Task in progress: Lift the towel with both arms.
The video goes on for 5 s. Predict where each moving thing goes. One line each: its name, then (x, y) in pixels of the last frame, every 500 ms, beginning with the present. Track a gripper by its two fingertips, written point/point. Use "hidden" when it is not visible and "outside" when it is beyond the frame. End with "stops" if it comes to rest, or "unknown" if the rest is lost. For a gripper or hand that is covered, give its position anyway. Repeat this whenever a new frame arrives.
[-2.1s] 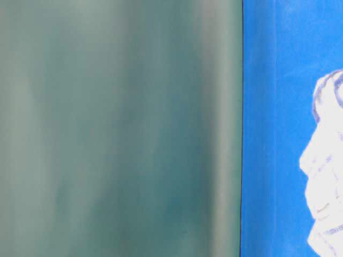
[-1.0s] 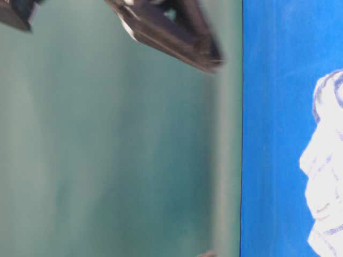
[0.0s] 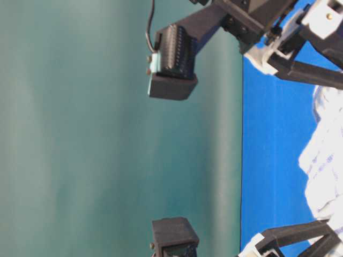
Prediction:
white towel with blue stripes: (328, 167) (324, 178) (226, 167) (74, 159) (31, 156) (46, 151) (307, 158) (309, 161) (310, 162) (311, 162) (310, 166)
right gripper: (342, 87)/(342, 67) (341, 97)/(342, 92) (249, 102)/(253, 99) outside outside outside (20, 99)/(27, 95) (193, 93)/(210, 84) (291, 99)/(309, 89) (342, 104)/(342, 94) (336, 107)/(337, 105)
left gripper: (333, 225)/(342, 252) (341, 236)/(342, 245) (236, 228)/(239, 232) outside outside outside (35, 230)/(40, 236) (203, 230)/(221, 249) (301, 229)/(322, 251) (342, 234)/(342, 250) (335, 239)/(335, 244)

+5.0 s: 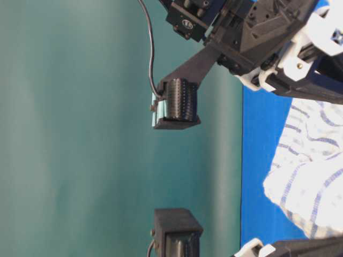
white towel with blue stripes: (313, 166) (266, 169) (183, 151) (101, 134) (51, 126) (251, 139) (316, 135) (316, 135) (316, 135) (316, 136) (310, 150)
right gripper: (342, 107)/(342, 104) (220, 111)/(224, 109) outside outside outside outside (142, 88)/(148, 82) (242, 88)/(245, 81) (342, 88)/(342, 80) (342, 95)/(342, 91) (311, 100)/(314, 97)
left gripper: (342, 239)/(342, 244) (197, 238)/(200, 243) outside outside outside outside (147, 233)/(152, 243) (244, 225)/(247, 243) (342, 217)/(342, 244) (342, 221)/(342, 226) (283, 238)/(286, 243)

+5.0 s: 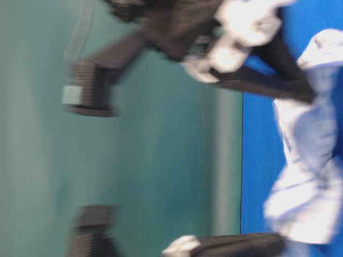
white towel with blue stripes: (310, 150) (204, 144) (80, 136) (71, 129) (158, 131) (245, 134) (314, 137) stops
right gripper: (310, 100)/(314, 97) (113, 118)/(117, 115) outside outside outside outside (114, 97)/(126, 92) (261, 87)/(288, 83) (335, 86)/(342, 81) (342, 91)/(342, 88) (341, 95)/(342, 92)
left gripper: (281, 238)/(284, 244) (94, 247)/(97, 252) outside outside outside outside (137, 228)/(141, 251) (266, 224)/(297, 251) (322, 220)/(342, 242) (340, 225)/(342, 233) (332, 234)/(335, 240)

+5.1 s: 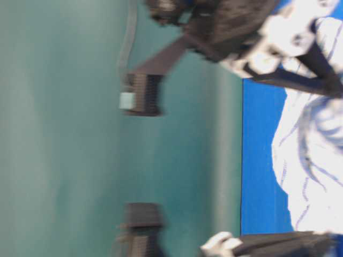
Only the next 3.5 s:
white towel with blue stripes: (312, 137) (244, 142) (143, 156) (127, 147) (175, 138) (320, 128) stops
right gripper: (340, 95)/(342, 93) (161, 103)/(165, 100) (2, 111)/(5, 108) outside outside outside (82, 99)/(89, 94) (154, 88)/(165, 83)
left gripper: (330, 236)/(333, 241) (147, 242)/(150, 247) outside outside outside outside (74, 237)/(81, 243) (138, 236)/(144, 243)

